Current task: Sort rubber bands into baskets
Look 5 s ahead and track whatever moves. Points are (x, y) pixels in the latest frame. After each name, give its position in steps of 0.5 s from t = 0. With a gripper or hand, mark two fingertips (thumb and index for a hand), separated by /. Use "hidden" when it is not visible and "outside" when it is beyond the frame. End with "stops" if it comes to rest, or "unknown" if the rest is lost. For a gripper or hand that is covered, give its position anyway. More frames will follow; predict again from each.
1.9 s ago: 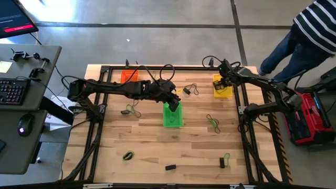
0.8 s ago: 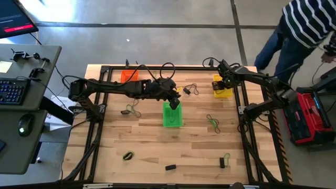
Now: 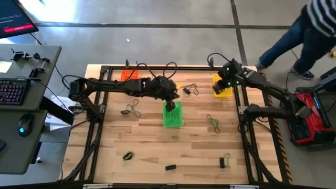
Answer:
robot's left gripper: (179, 97)/(179, 97) (175, 104)/(175, 104) (165, 106)/(165, 106) stops
robot's right gripper: (216, 85)/(216, 85) (212, 95)/(212, 94) (213, 117)/(215, 116) (225, 143)/(226, 140) (229, 155)/(229, 150) (226, 158)/(226, 153) (226, 155)/(226, 155) (228, 155)/(228, 154) (228, 157)/(228, 153) (230, 156)/(230, 156) (233, 145)/(233, 145)

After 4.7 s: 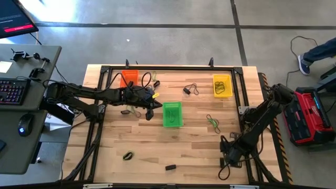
robot's left gripper: (162, 106)/(162, 106) (162, 105)/(162, 105) (153, 103)/(153, 103) (149, 101)/(149, 101) (149, 100)/(149, 100) (148, 100)/(148, 100) (148, 100)/(148, 100) (148, 100)/(148, 100) (149, 99)/(149, 99) (148, 102)/(148, 102) (145, 115)/(145, 115)
robot's right gripper: (232, 153)/(232, 153) (226, 138)/(226, 138) (198, 122)/(198, 122) (175, 111)/(175, 111) (171, 111)/(171, 111) (174, 113)/(174, 113) (174, 114)/(174, 114) (170, 113)/(169, 111) (172, 111)/(172, 109) (169, 106)/(169, 106) (181, 100)/(181, 100)

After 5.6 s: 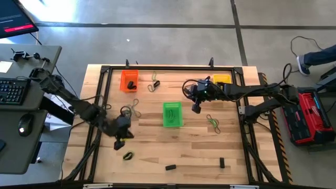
robot's left gripper: (134, 137)/(134, 137) (128, 159)/(128, 159) (126, 162)/(127, 165) (128, 155)/(130, 159) (128, 157)/(129, 158) (130, 162)/(130, 162) (140, 141)/(140, 141) (148, 106)/(148, 106) (133, 80)/(133, 80) (130, 77)/(130, 77) (131, 78)/(131, 78)
robot's right gripper: (187, 97)/(187, 97) (187, 97)/(187, 97) (187, 98)/(187, 98) (187, 98)/(187, 98) (187, 98)/(187, 98) (187, 98)/(187, 98) (187, 98)/(187, 98) (186, 97)/(186, 97) (187, 96)/(187, 96) (189, 90)/(189, 90) (189, 91)/(189, 91)

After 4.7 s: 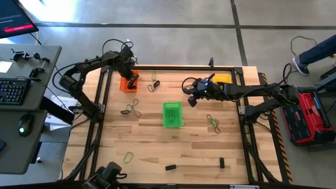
hand on the left: outside outside outside outside outside outside (313, 46)/(309, 52) (310, 67)/(311, 73) (306, 102)/(314, 107) (314, 150)/(322, 158) outside
robot's left gripper: (131, 79)/(131, 79) (132, 78)/(132, 78) (131, 75)/(132, 76) (130, 68)/(133, 70) (145, 69)/(146, 70) (153, 85)/(153, 85) (143, 99)/(143, 99) (140, 101)/(140, 101) (137, 101)/(138, 104) (130, 103)/(132, 106) (131, 105)/(132, 108)

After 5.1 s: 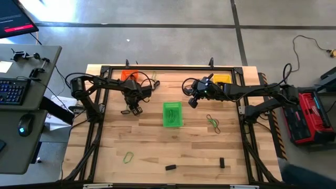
thin brown rubber band: (136, 108) (137, 108) (137, 107) (138, 107) (138, 108) (143, 106) (152, 103) (160, 100) (163, 98) stops
robot's left gripper: (131, 105)/(132, 108) (135, 104)/(135, 104) (137, 103)/(137, 104) (141, 102)/(143, 105) (141, 103)/(142, 105) (142, 105)/(143, 105) (149, 100)/(149, 100) (162, 95)/(162, 95) (167, 92)/(167, 92) stops
robot's right gripper: (188, 91)/(188, 91) (188, 91)/(188, 91) (188, 91)/(188, 91) (189, 90)/(189, 90) (188, 90)/(188, 90) (188, 90)/(188, 90) (188, 90)/(188, 90) (181, 91)/(182, 89) (171, 94)/(175, 87) (164, 96)/(167, 89) (163, 94)/(167, 87)

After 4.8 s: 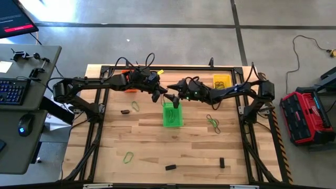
thin brown rubber band: (163, 99) (164, 98) (166, 97) (167, 96) (171, 94) (183, 88) (204, 85) (220, 87) (221, 90) stops
robot's left gripper: (167, 92)/(167, 92) (168, 90)/(168, 90) (169, 87)/(169, 87) (168, 86)/(169, 86) (168, 84)/(169, 86) stops
robot's right gripper: (163, 95)/(167, 87) (163, 96)/(166, 89) (164, 94)/(165, 90) (165, 92)/(165, 92) (167, 91)/(167, 91) (178, 80)/(178, 80) (206, 75)/(206, 75) (223, 80)/(223, 80) (224, 83)/(224, 83) (222, 89)/(222, 89) (222, 89)/(223, 89)

